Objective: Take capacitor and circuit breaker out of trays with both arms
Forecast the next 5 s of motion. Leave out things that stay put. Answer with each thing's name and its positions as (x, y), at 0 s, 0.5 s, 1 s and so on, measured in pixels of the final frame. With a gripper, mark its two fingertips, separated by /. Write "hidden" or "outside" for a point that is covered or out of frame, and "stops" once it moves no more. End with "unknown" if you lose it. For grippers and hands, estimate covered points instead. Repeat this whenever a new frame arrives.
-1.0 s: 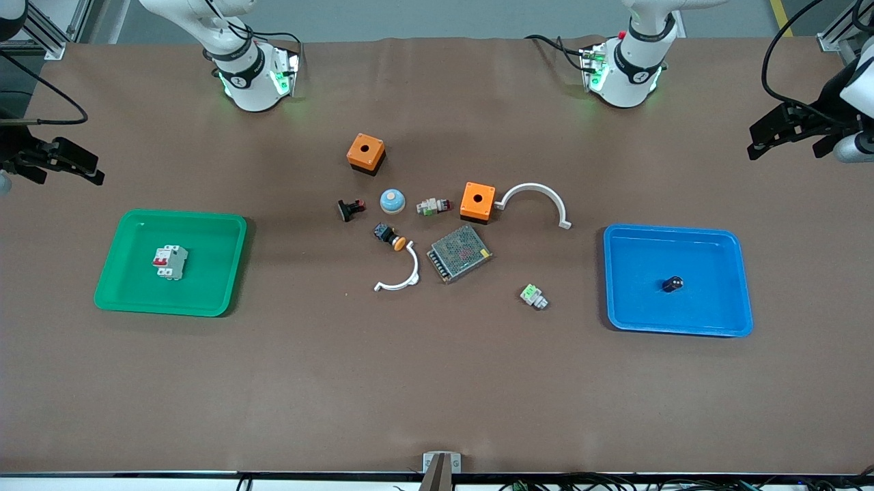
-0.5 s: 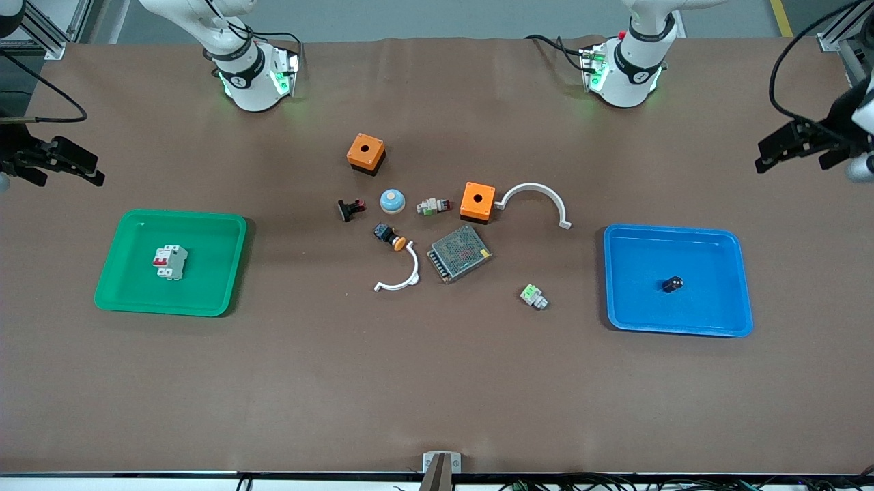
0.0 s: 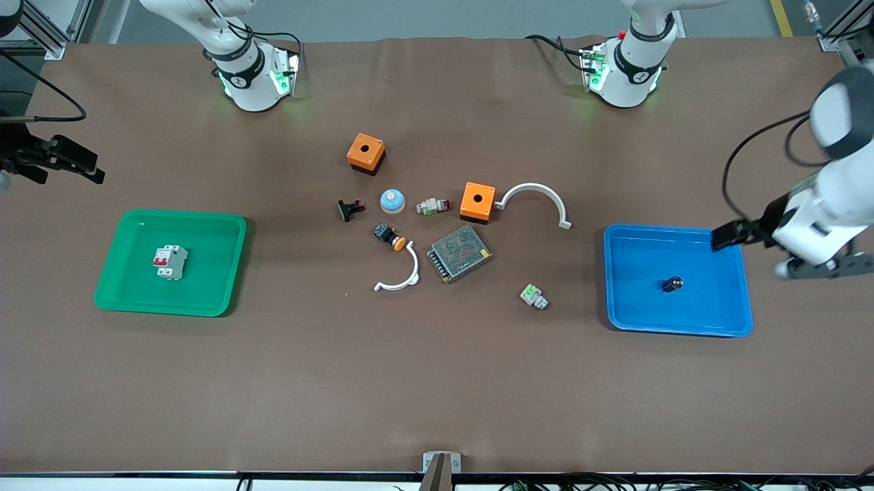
white and red circuit breaker: (169, 262) (169, 262) (169, 262) (169, 262) (169, 262) (169, 262) (175, 263) (200, 264) (257, 263) (315, 262) (361, 261)
small black capacitor: (672, 284) (672, 284) (672, 284) (672, 284) (672, 284) (672, 284) (670, 284) (662, 284) (640, 279) (617, 274) (599, 270)
robot's left gripper: (715, 246)/(763, 242) (679, 281)/(718, 277) (679, 283)/(712, 280) (669, 284)/(699, 280) (668, 287)/(693, 284) (668, 290)/(694, 287) (665, 292)/(691, 289) (658, 289)/(683, 285) (660, 285)/(673, 284) (647, 290)/(660, 289) (577, 271)/(591, 270)
robot's right gripper: (49, 179)/(101, 179) (37, 200)/(86, 203) (62, 251)/(103, 255) (115, 258)/(151, 261) (144, 261)/(178, 263) (157, 262)/(182, 264) (165, 264)/(180, 265) (195, 265)/(211, 266) (285, 260)/(301, 261) (333, 261)/(347, 263) (360, 262)/(374, 264)

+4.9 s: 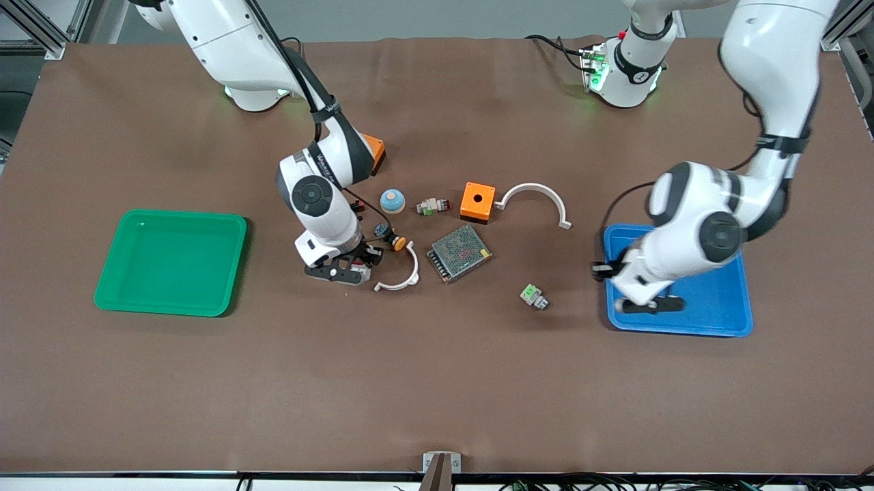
small black capacitor: (599, 270) hidden hidden hidden hidden (533, 252) stops
robot's left gripper: (597, 276)/(610, 275) (541, 261)/(554, 260) (530, 261)/(543, 259) (524, 255)/(537, 254) (519, 258)/(546, 255) (586, 279)/(630, 271) (703, 269)/(762, 261) (734, 197)/(793, 193) (739, 168)/(797, 165) stops
robot's right gripper: (355, 262)/(370, 264) (365, 261)/(379, 263) (340, 266)/(375, 273) (263, 280)/(304, 284) (176, 271)/(220, 272) (104, 255)/(150, 255) (63, 245)/(113, 246) (61, 237)/(112, 238) (56, 206)/(107, 207) (58, 183)/(109, 183) (54, 166)/(105, 166)

